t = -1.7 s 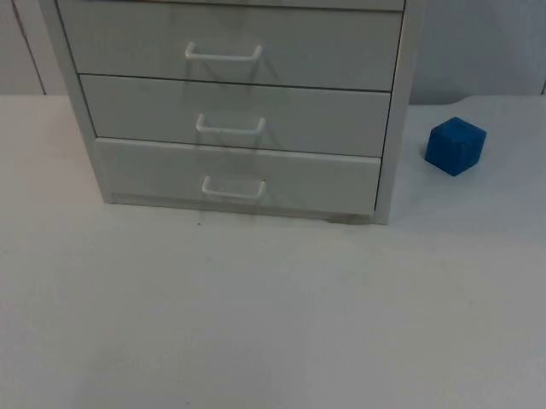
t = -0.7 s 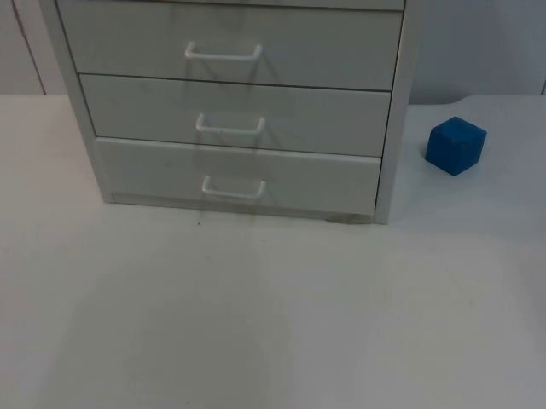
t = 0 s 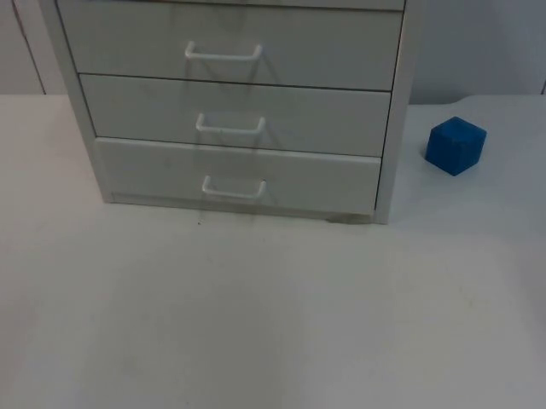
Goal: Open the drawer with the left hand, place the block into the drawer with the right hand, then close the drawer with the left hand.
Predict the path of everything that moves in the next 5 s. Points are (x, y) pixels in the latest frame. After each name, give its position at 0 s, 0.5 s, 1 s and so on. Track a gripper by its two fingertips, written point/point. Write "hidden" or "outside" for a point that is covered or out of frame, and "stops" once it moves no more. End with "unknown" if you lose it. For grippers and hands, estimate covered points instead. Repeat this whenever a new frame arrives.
white drawer with handle: (236, 176) (236, 176) (236, 176) (236, 176) (236, 176) (236, 176) (234, 184) (229, 205) (221, 231) (218, 241) (218, 241)
robot's left gripper: outside (51, 205)/(91, 265) (147, 186)/(152, 265) (215, 233)/(204, 288) (217, 204)/(210, 250) (237, 193)/(228, 234) (227, 208)/(226, 212) (206, 309)/(205, 314) (197, 346)/(196, 351) (215, 319)/(206, 378) (222, 283)/(243, 349)

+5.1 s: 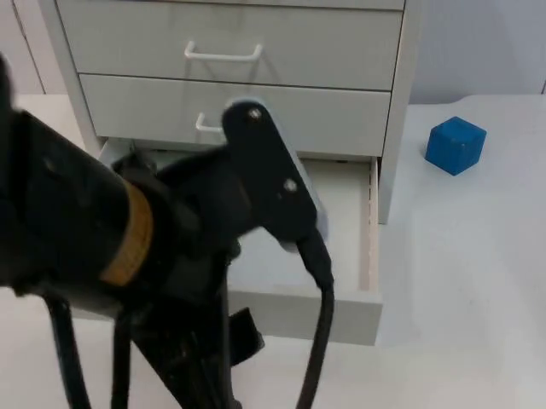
robot's left gripper: (219, 282)/(243, 348) (88, 221)/(136, 253) outside outside outside outside outside outside outside outside outside
robot's right gripper: outside outside outside outside outside outside (514, 146)/outside (470, 170)/(514, 146) (487, 160)/(488, 160) (501, 141)/(504, 139) (473, 123)/(503, 96)

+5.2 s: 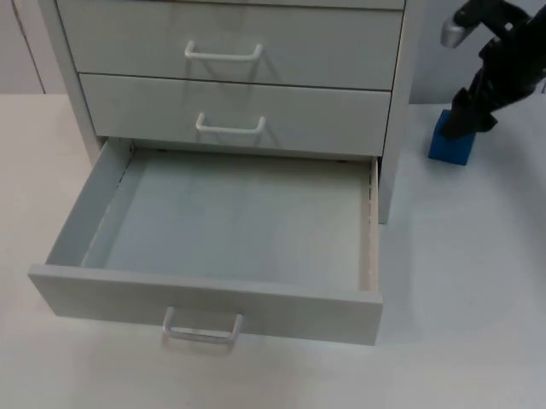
blue cube block: (453, 137) (449, 138) hidden hidden hidden hidden (376, 199) (270, 186) (248, 210) (250, 227) (250, 234)
robot's right gripper: (462, 136)/(488, 109) (454, 154)/(469, 136) (500, 125)/(518, 114) outside outside outside (430, 220)/(483, 196) (234, 171)/(278, 150) (236, 220)/(275, 206) (234, 227)/(273, 213) (236, 211)/(285, 195)

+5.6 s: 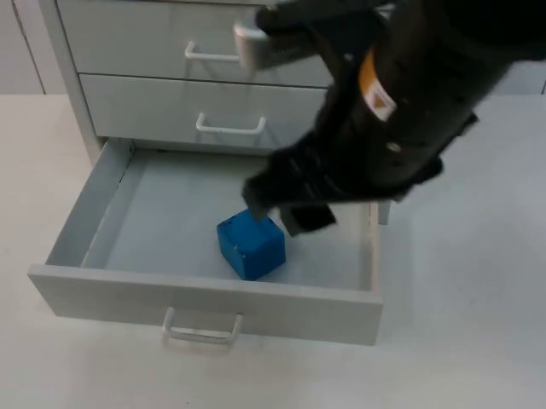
robot's left gripper: outside outside outside outside outside outside outside outside (12, 171)/(12, 171) (121, 247)/(121, 247) (164, 330)/(164, 330)
robot's right gripper: (304, 217)/(361, 195) (349, 245)/(405, 221) (470, 208)/(526, 200) outside outside outside outside outside stops

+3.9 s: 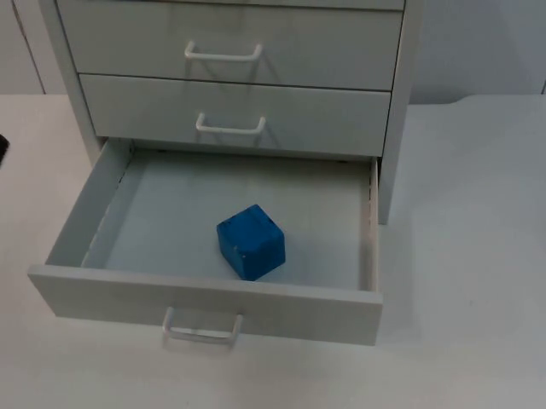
white drawer with handle: (218, 241) (218, 241) (218, 241) (218, 241) (218, 241) (218, 234) (227, 209) (233, 188) (235, 180) stops
blue cube block: (251, 242) (251, 242) (251, 242) (251, 242) (251, 242) (251, 230) (261, 179) (266, 152) hidden hidden hidden
robot's left gripper: outside (96, 216)/(96, 216) (163, 322)/(163, 322) (183, 331)/(183, 331) (190, 331)/(190, 331) (191, 309)/(191, 309) (216, 246)/(216, 246) (216, 209)/(216, 209) (216, 188)/(216, 188) (201, 191)/(201, 191) (176, 237)/(176, 237)

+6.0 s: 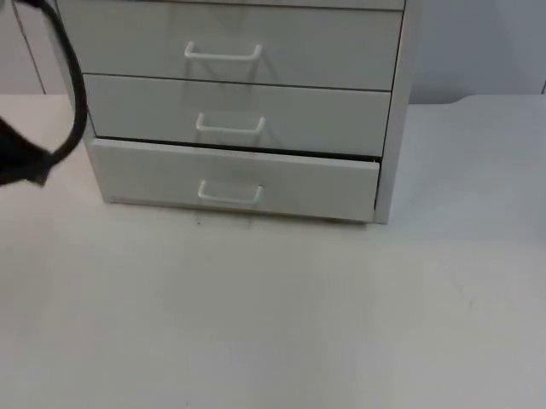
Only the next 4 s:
robot's left gripper: outside (16, 210)/(16, 210) outside outside outside stops

